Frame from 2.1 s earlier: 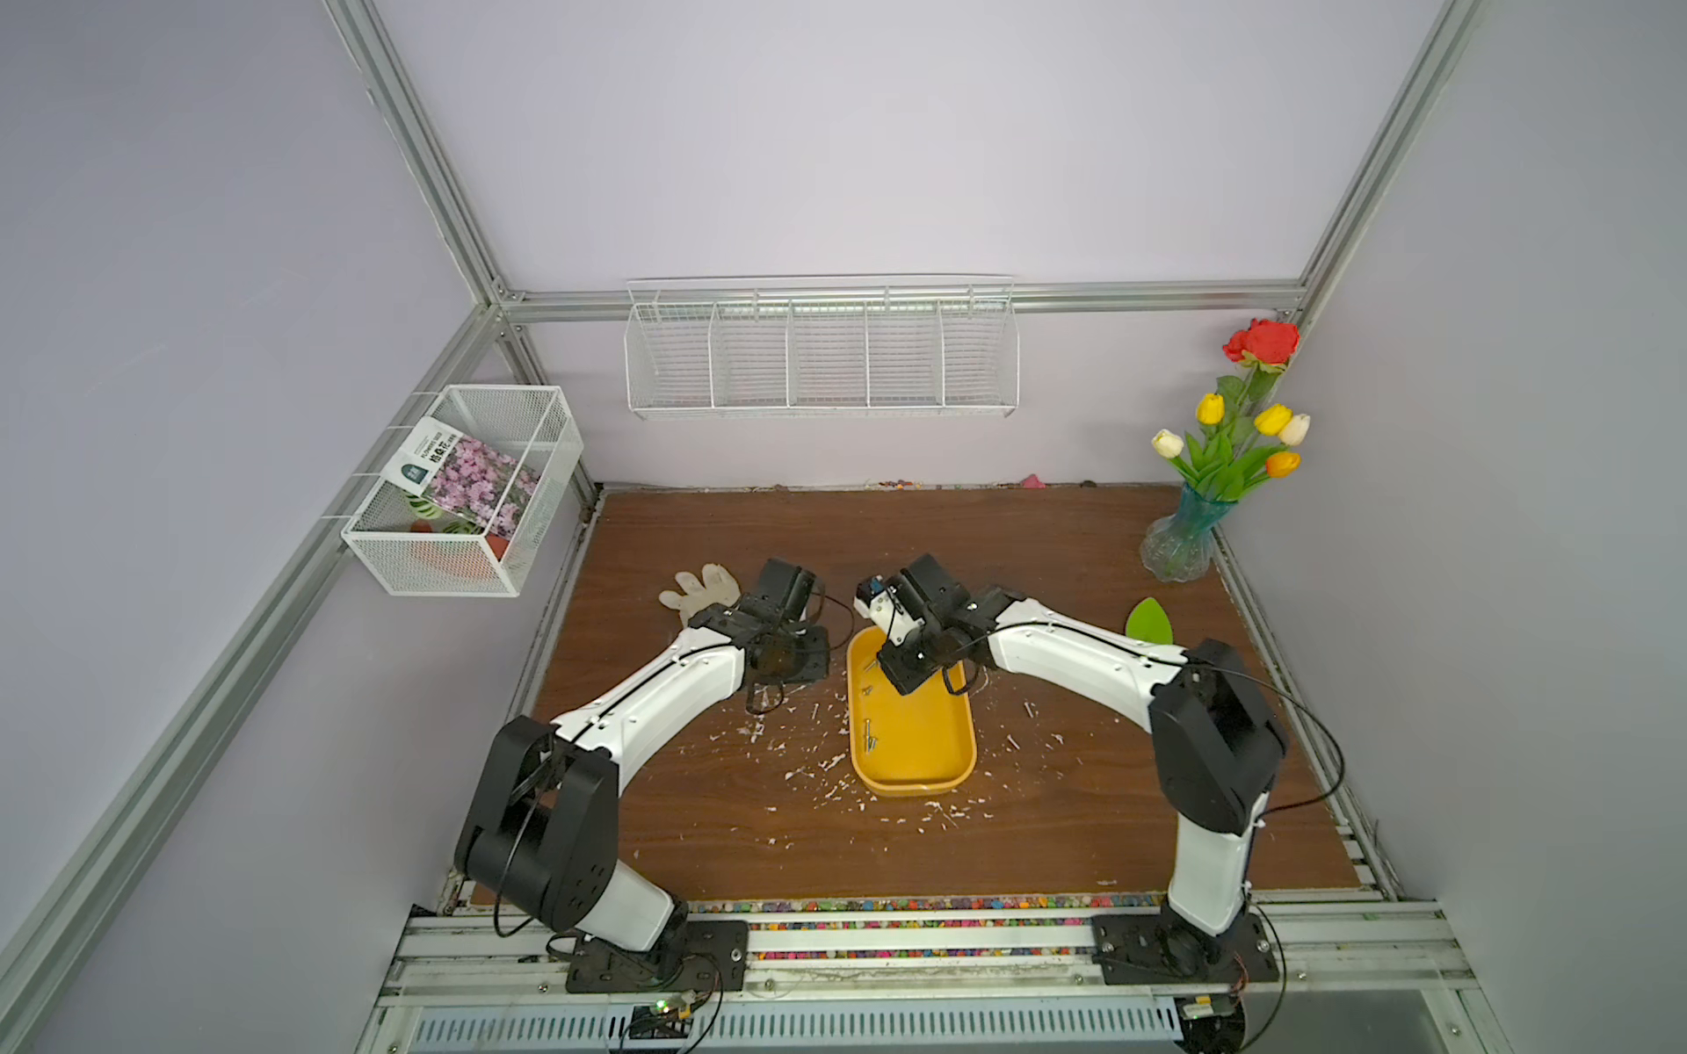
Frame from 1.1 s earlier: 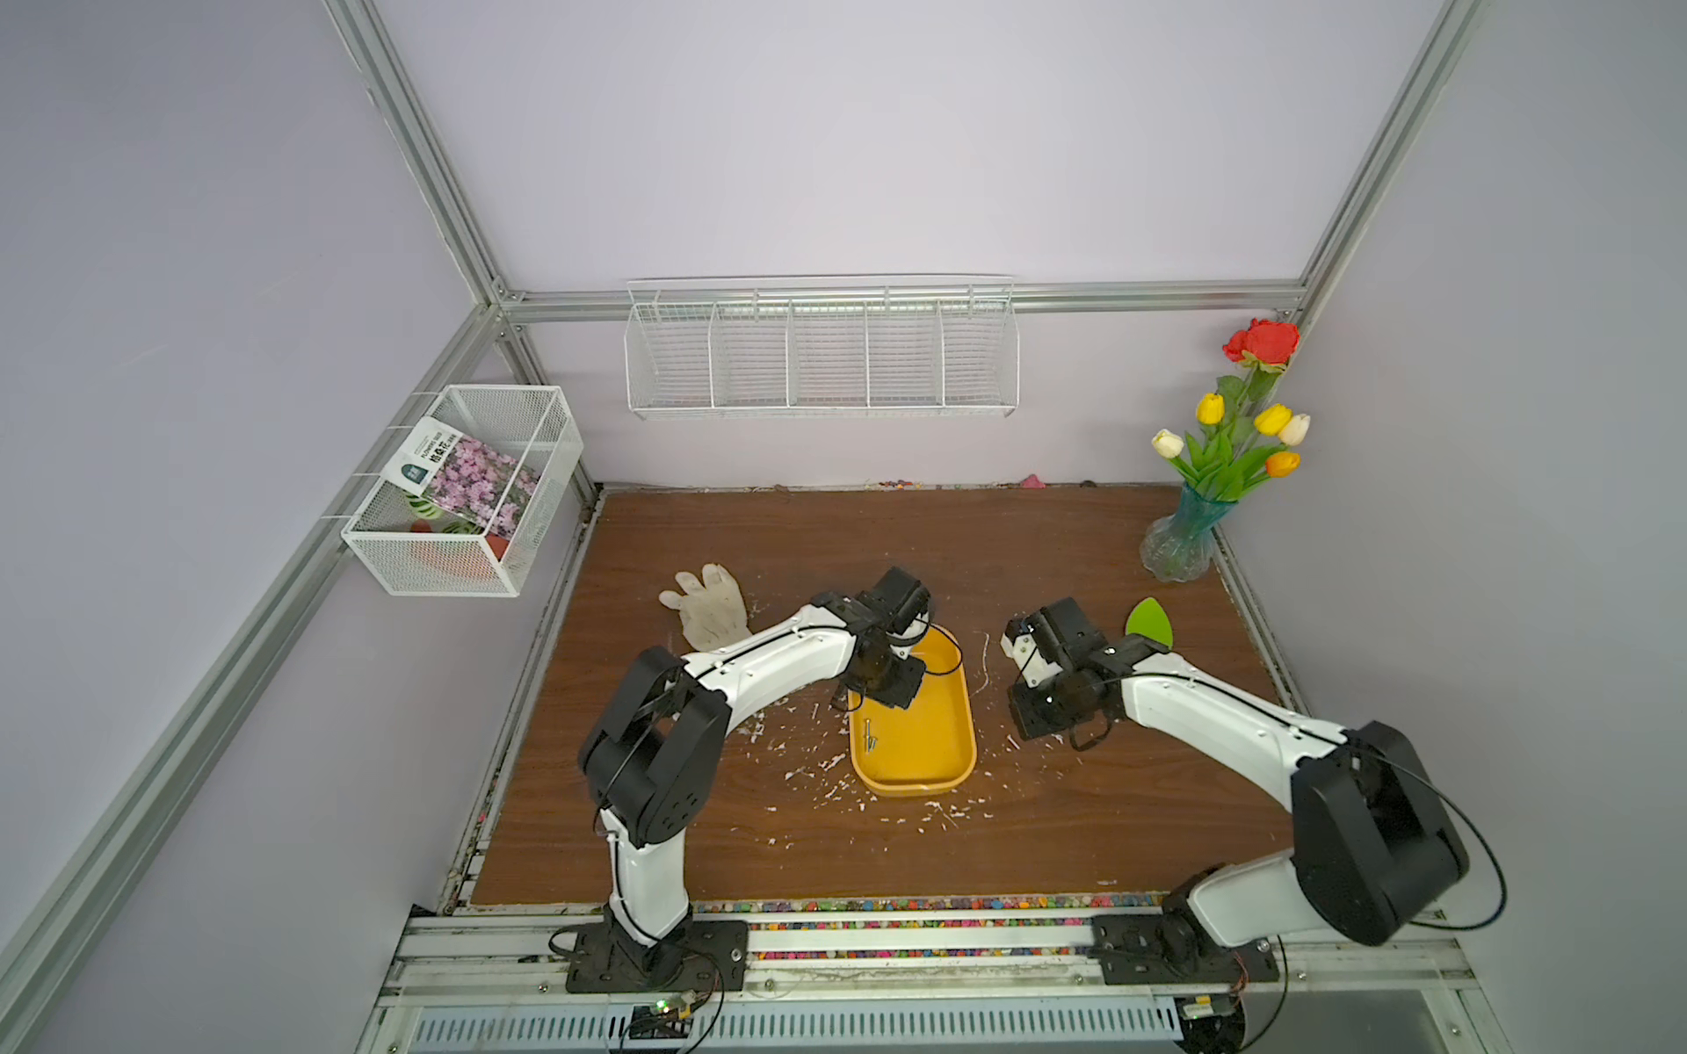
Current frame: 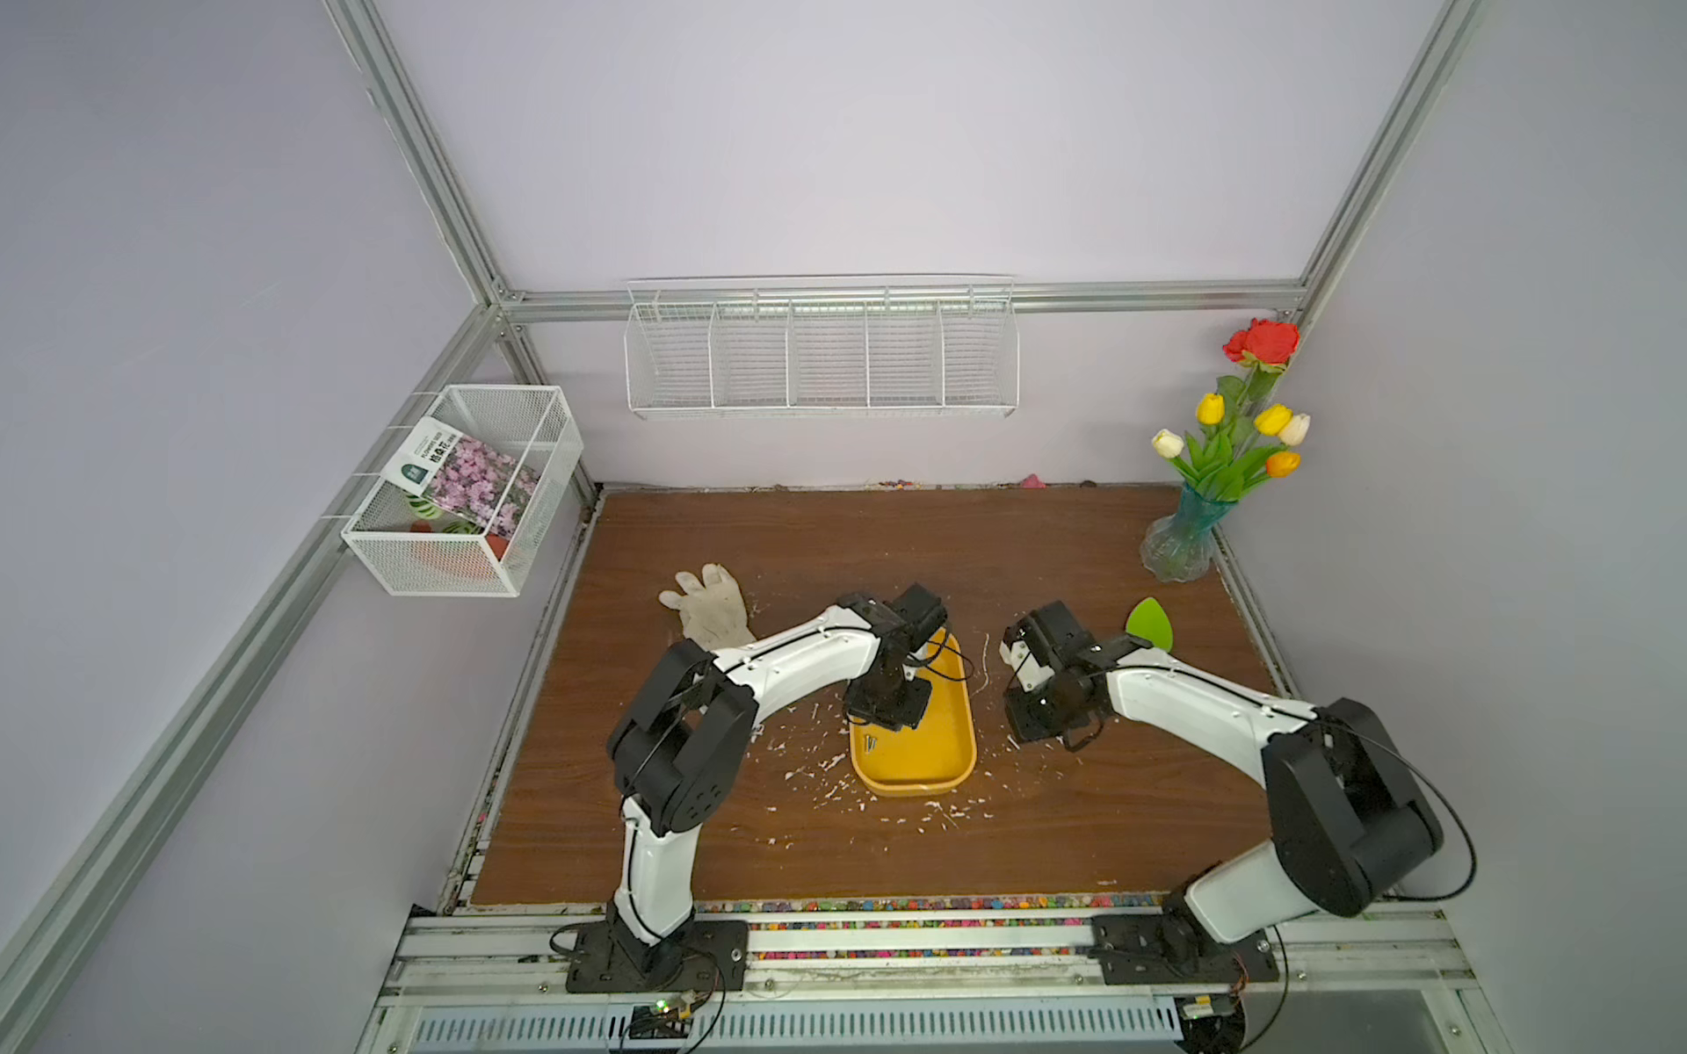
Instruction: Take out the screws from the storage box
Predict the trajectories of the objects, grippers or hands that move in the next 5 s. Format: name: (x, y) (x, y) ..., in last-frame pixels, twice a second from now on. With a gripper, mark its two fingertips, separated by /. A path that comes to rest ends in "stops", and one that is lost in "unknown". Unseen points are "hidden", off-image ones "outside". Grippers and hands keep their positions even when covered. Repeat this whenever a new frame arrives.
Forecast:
left gripper: (870, 725)/(883, 730) (867, 738)/(878, 743) (867, 738)/(878, 743) (867, 740)/(875, 746) (873, 751)/(878, 754) (882, 725)/(887, 726) (891, 698)/(896, 698) (825, 659)/(830, 659) (807, 682)/(812, 682) (802, 693)/(807, 693) (799, 700)/(805, 700)
right gripper: (1012, 740)/(1023, 735) (1012, 717)/(1023, 711) (1012, 717)/(1023, 711) (1010, 717)/(1020, 711) (1012, 719)/(1023, 714) (1007, 711)/(1017, 706) (1002, 704)/(1012, 698) (920, 688)/(931, 682) (878, 688)/(888, 682) stops

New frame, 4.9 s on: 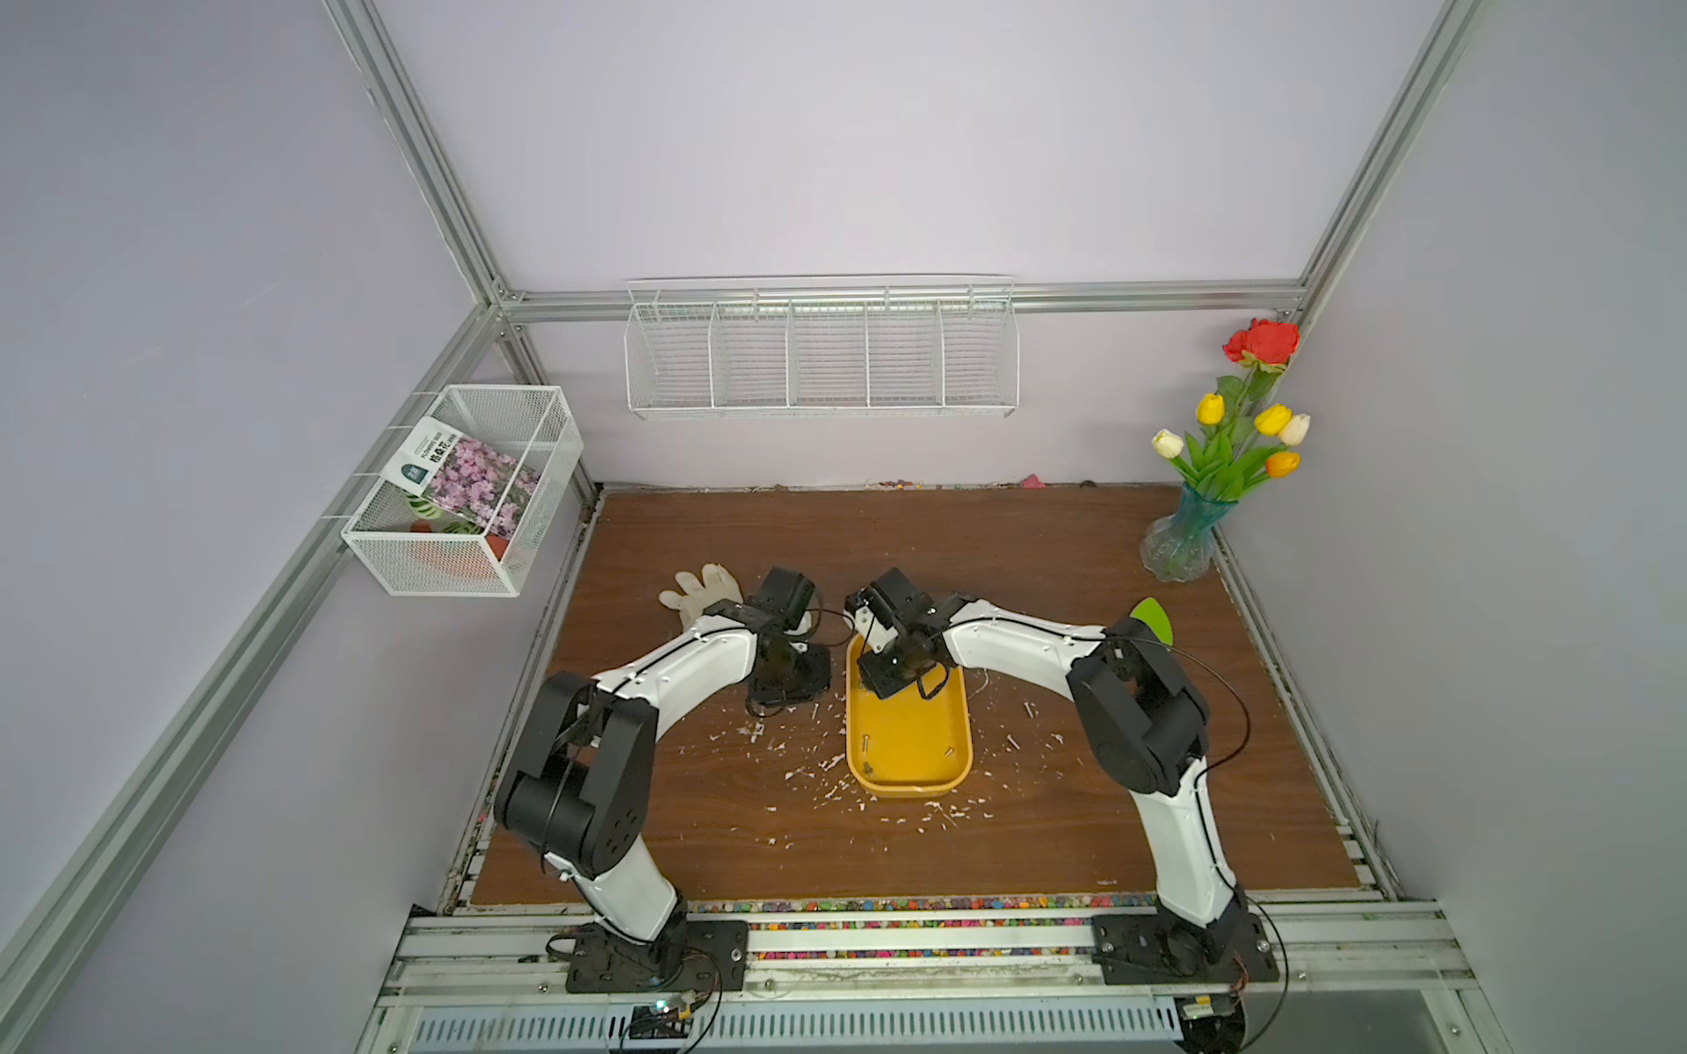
left gripper: (799, 701)/(804, 701) (799, 698)/(809, 698) (799, 698)/(809, 698) (801, 700)/(811, 700) (801, 701)/(812, 701) (801, 702)/(812, 702) (801, 704)/(812, 704) (801, 704)/(812, 704) (801, 704)/(812, 704) (801, 704)/(812, 704) (818, 670)/(829, 670)
right gripper: (867, 690)/(878, 685) (862, 696)/(873, 690) (859, 698)/(867, 693) (863, 695)/(871, 689) (863, 693)/(871, 688) (861, 692)/(869, 687) (859, 690)/(867, 685) (863, 696)/(869, 693) (867, 698)/(872, 696) (878, 700)/(883, 698) (950, 667)/(955, 665)

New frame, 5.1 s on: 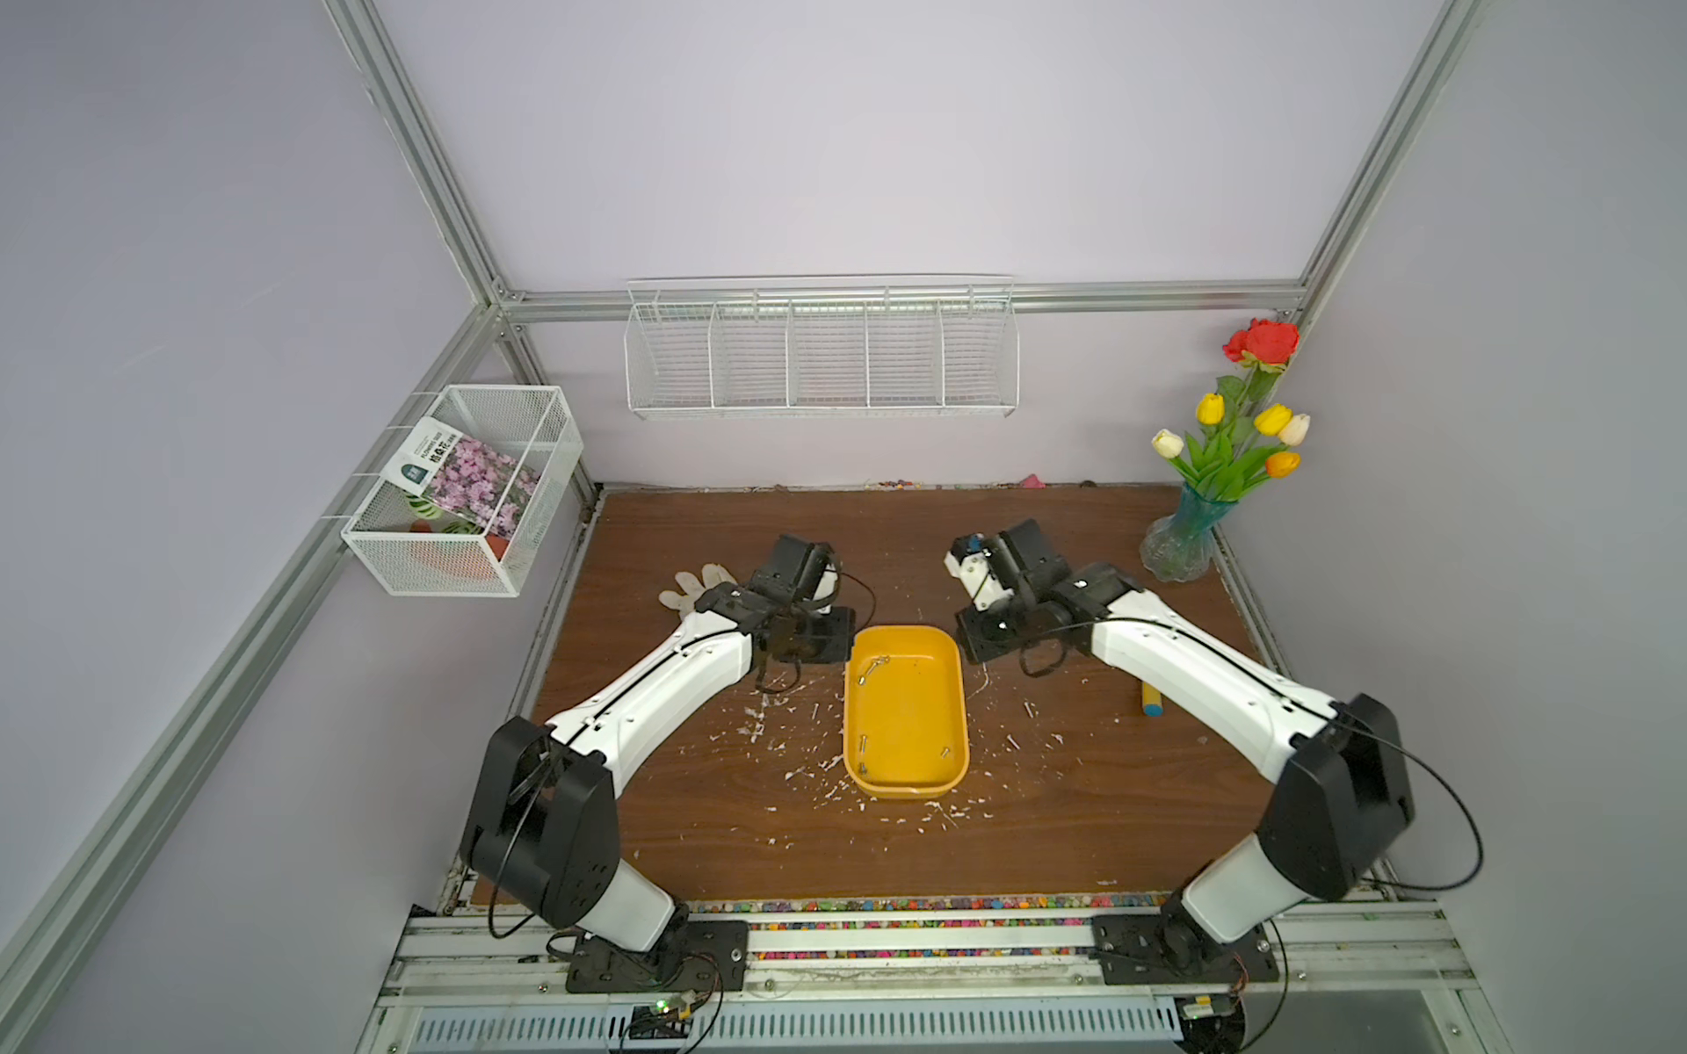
left gripper: (822, 661)/(833, 661) (875, 688)/(886, 693) (873, 694)/(883, 700) (880, 685)/(891, 690) (873, 685)/(883, 690) stops
right gripper: (967, 659)/(973, 656) (1033, 740)/(1039, 738) (1022, 721)/(1032, 716) (1010, 709)/(1020, 704) stops

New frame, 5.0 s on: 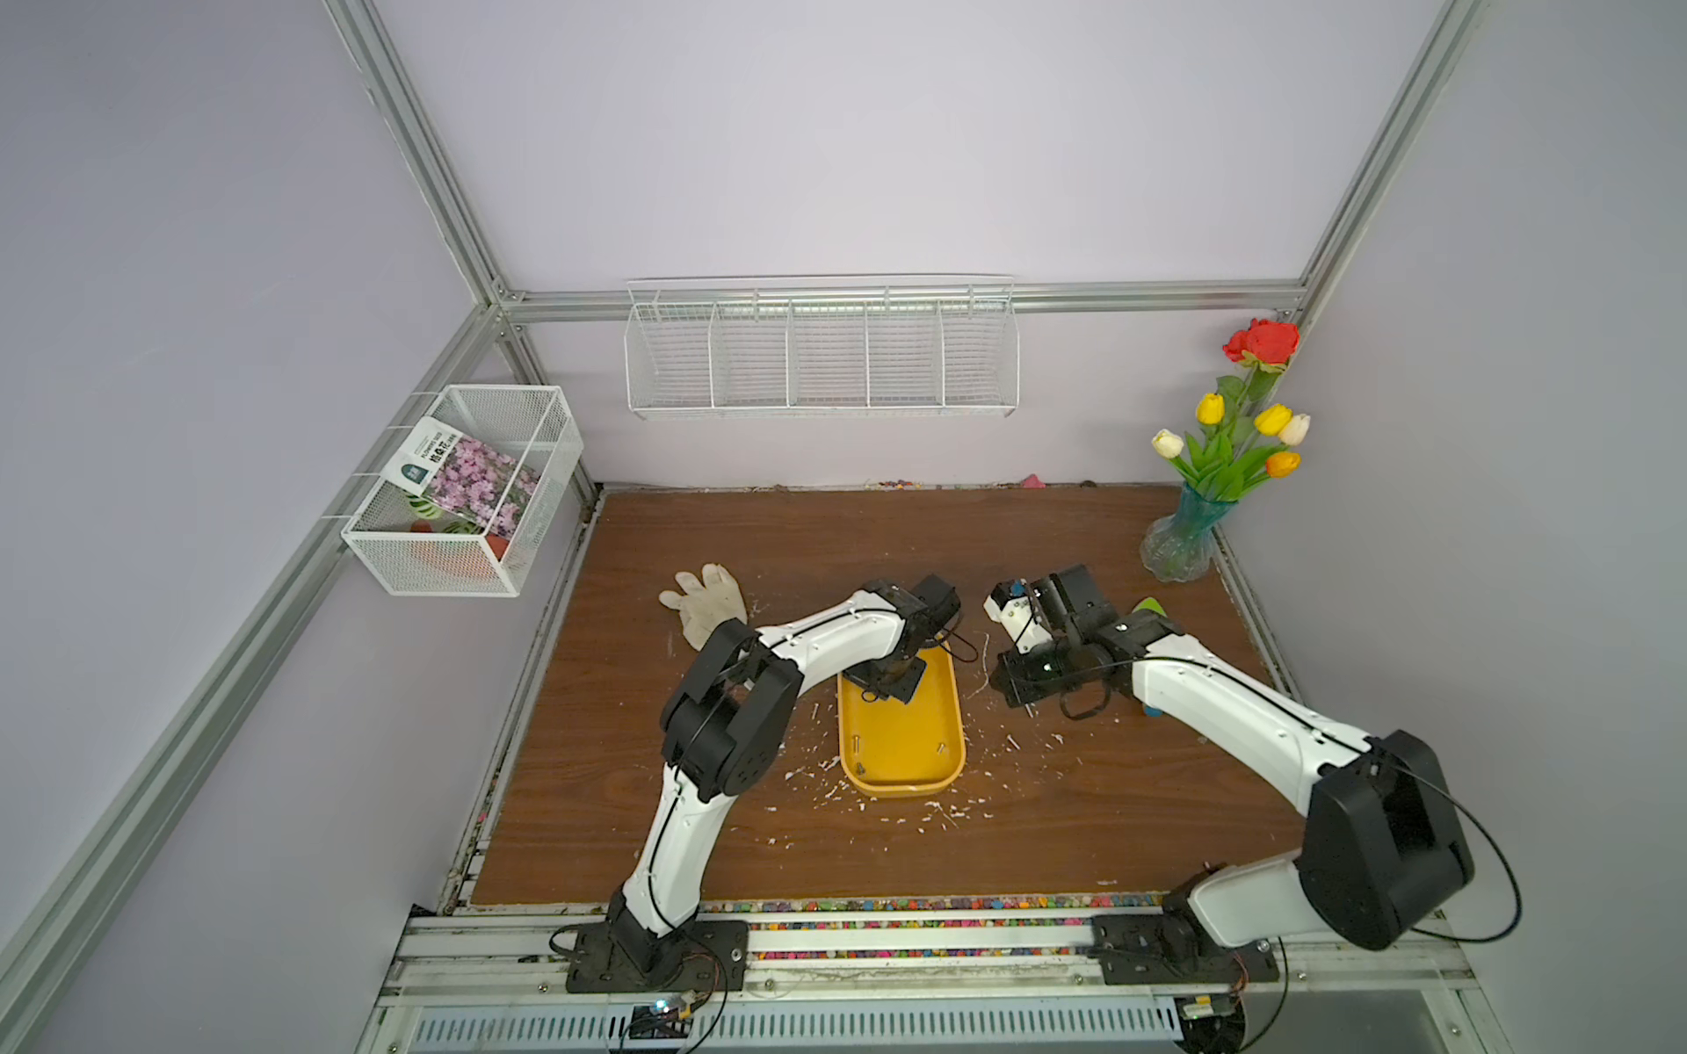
left gripper: (873, 690)/(878, 696) (854, 659)/(859, 661) (799, 696)/(804, 696) (799, 719)/(804, 719) (804, 719)/(810, 719) (802, 719)/(812, 719) (801, 719)/(812, 719) (801, 719)/(812, 719) (803, 688)/(814, 688) (829, 662)/(839, 662) (858, 679)/(869, 682)
right gripper: (999, 701)/(1010, 696) (973, 680)/(983, 675) (916, 678)/(926, 673) (888, 679)/(899, 674) (877, 676)/(887, 671) (873, 672)/(881, 667) (873, 672)/(878, 669) (879, 676)/(884, 674) (912, 665)/(917, 662) (1010, 711)/(1015, 708) (1016, 742)/(1022, 740)

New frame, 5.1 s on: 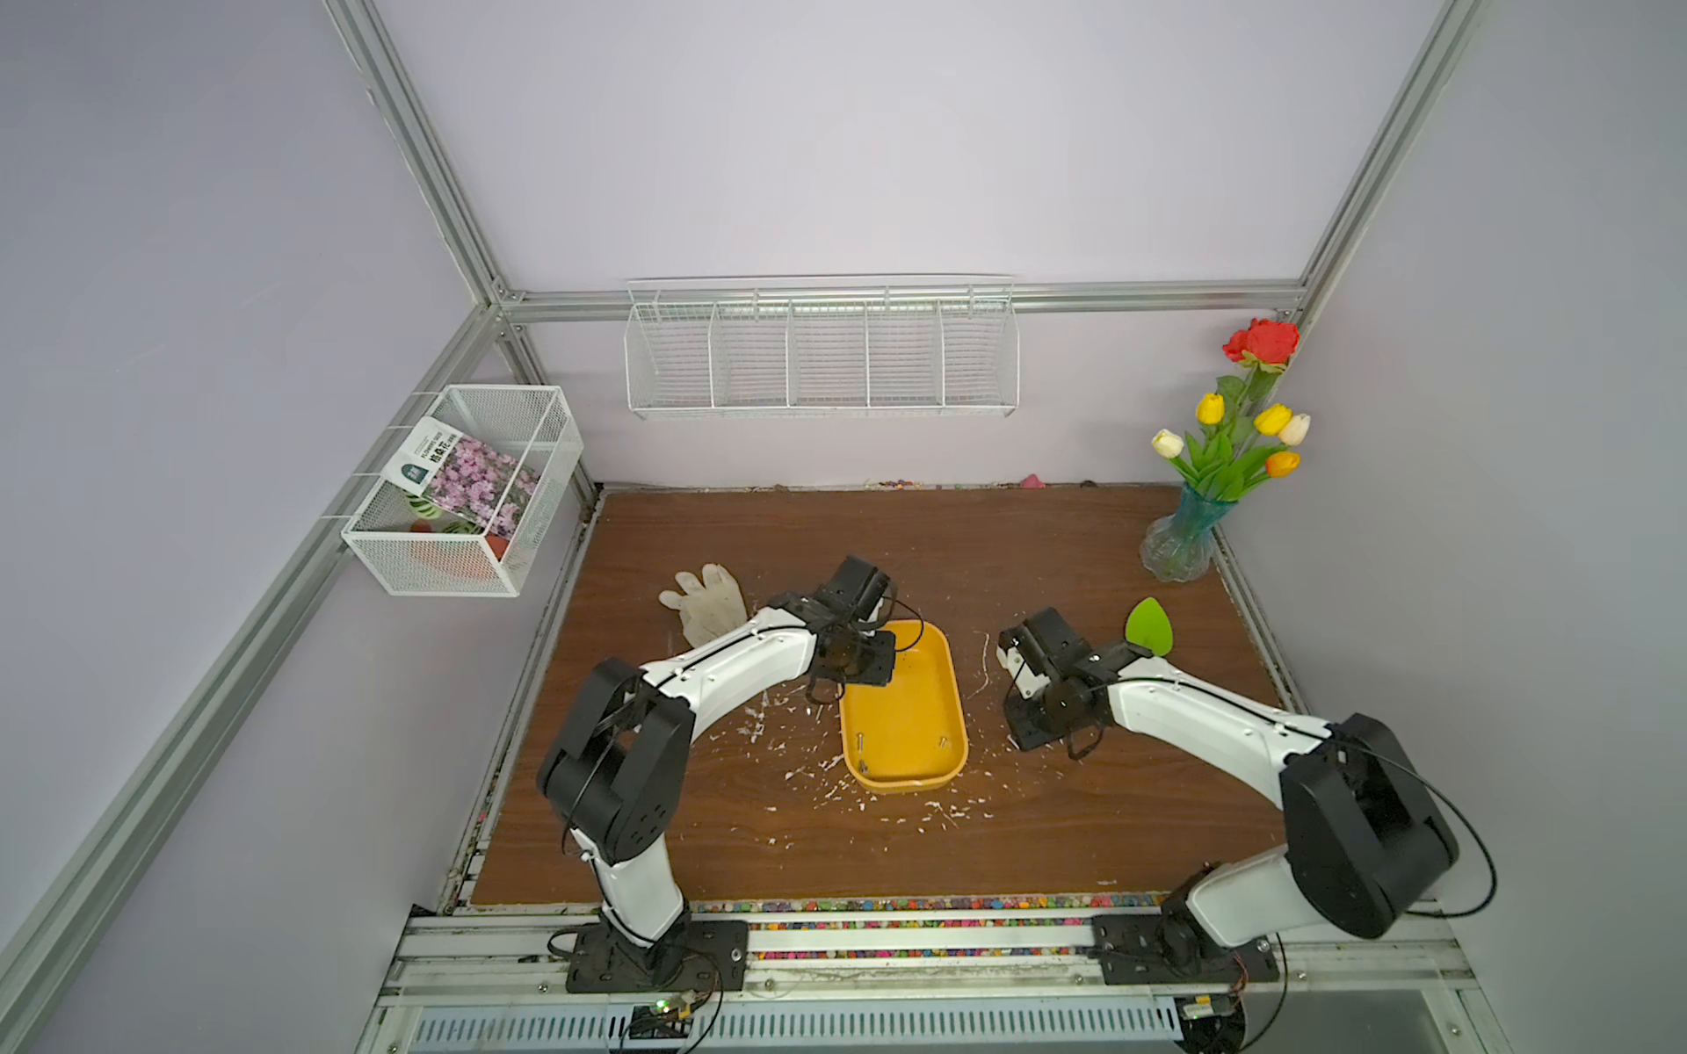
left gripper: (862, 682)/(873, 685) (865, 688)/(875, 690) (860, 709)/(873, 713) (862, 738)/(875, 743) (854, 749)/(864, 754) (852, 751)/(862, 759) (854, 754)/(859, 759) (854, 754)/(859, 756) (854, 751)/(859, 754) (849, 722)/(854, 724) (825, 692)/(830, 692)
right gripper: (1015, 746)/(1020, 743) (1012, 748)/(1023, 743) (1014, 738)/(1025, 733) (1020, 721)/(1031, 716) (1020, 719)/(1031, 714) (1020, 717)/(1031, 712) (1020, 717)/(1031, 711) (1020, 717)/(1031, 711) (1020, 717)/(1031, 711) (1012, 706)/(1023, 700) (976, 696)/(987, 690)

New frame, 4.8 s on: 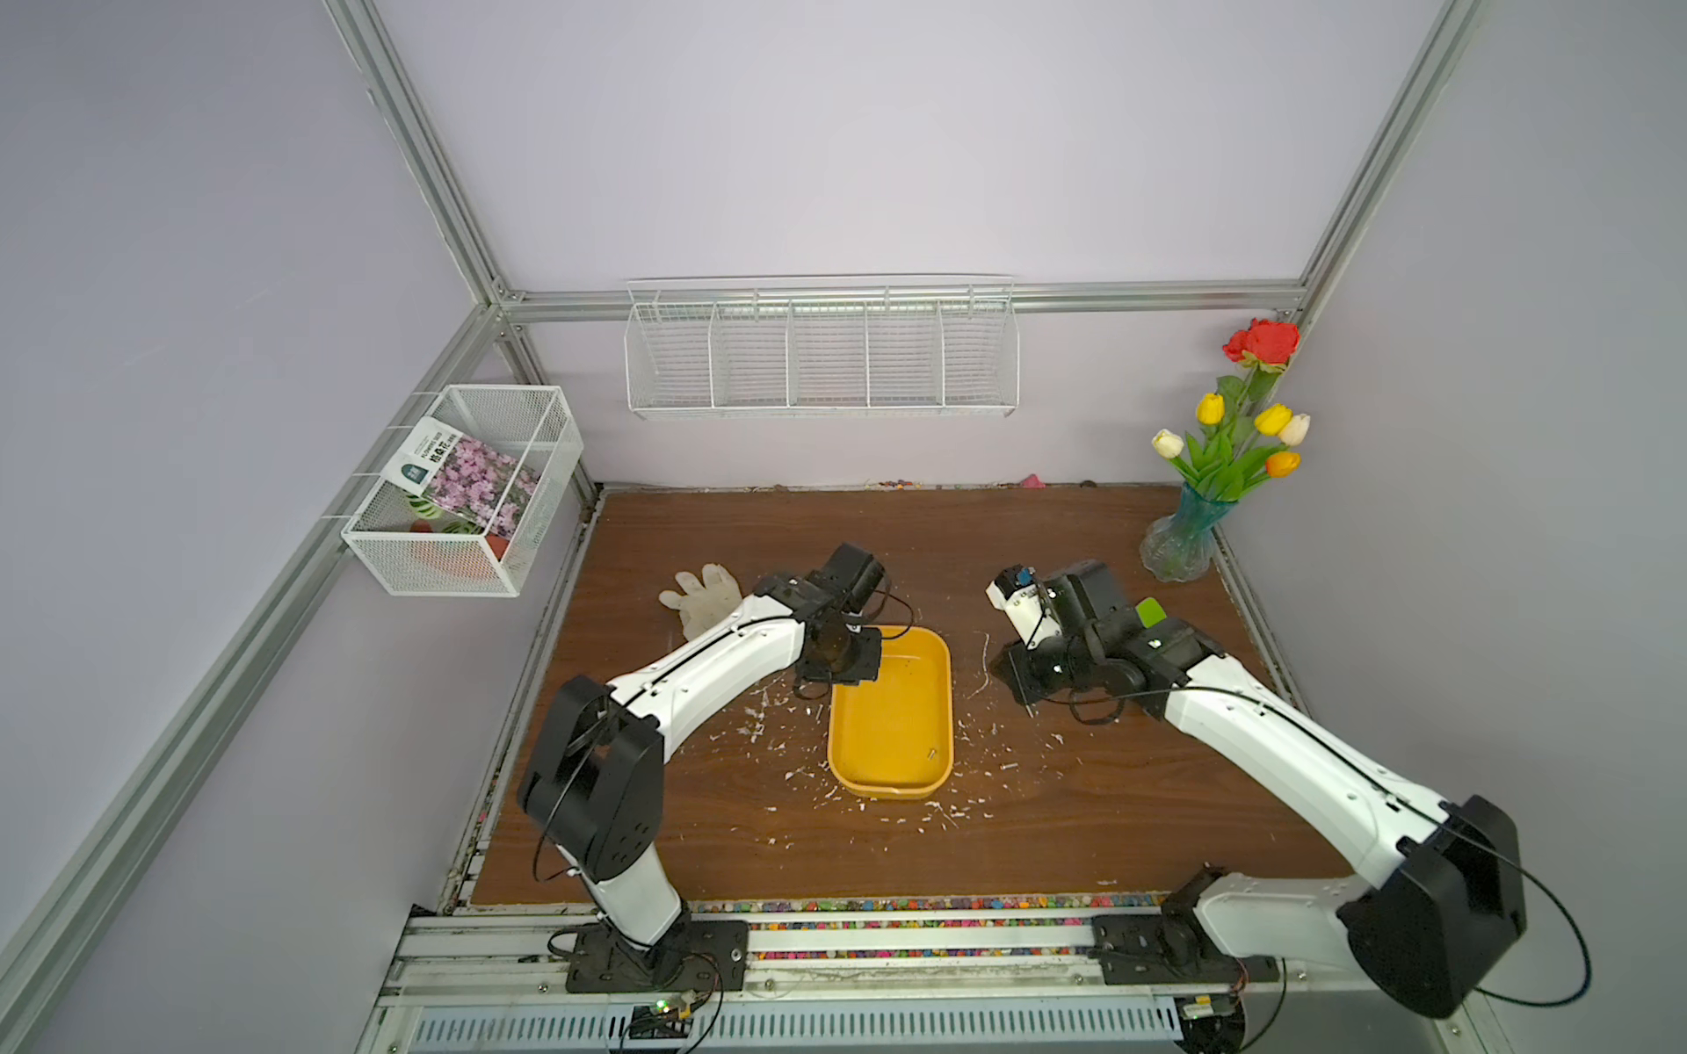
left gripper: (841, 682)/(846, 682) (801, 707)/(807, 707) (779, 725)/(784, 725) (780, 726)/(789, 726) (780, 725)/(791, 725) (780, 725)/(791, 725) (780, 716)/(791, 716) (780, 704)/(791, 704) (835, 683)/(846, 684) (860, 682)/(871, 684) (855, 689)/(866, 693)
right gripper: (1004, 701)/(1015, 696) (933, 688)/(944, 682) (884, 682)/(895, 677) (871, 682)/(882, 677) (863, 681)/(871, 676) (859, 682)/(865, 679) (861, 678)/(867, 676) (881, 671)/(886, 668) (959, 704)/(964, 702) (1002, 733)/(1007, 730) (1000, 742)/(1008, 738)

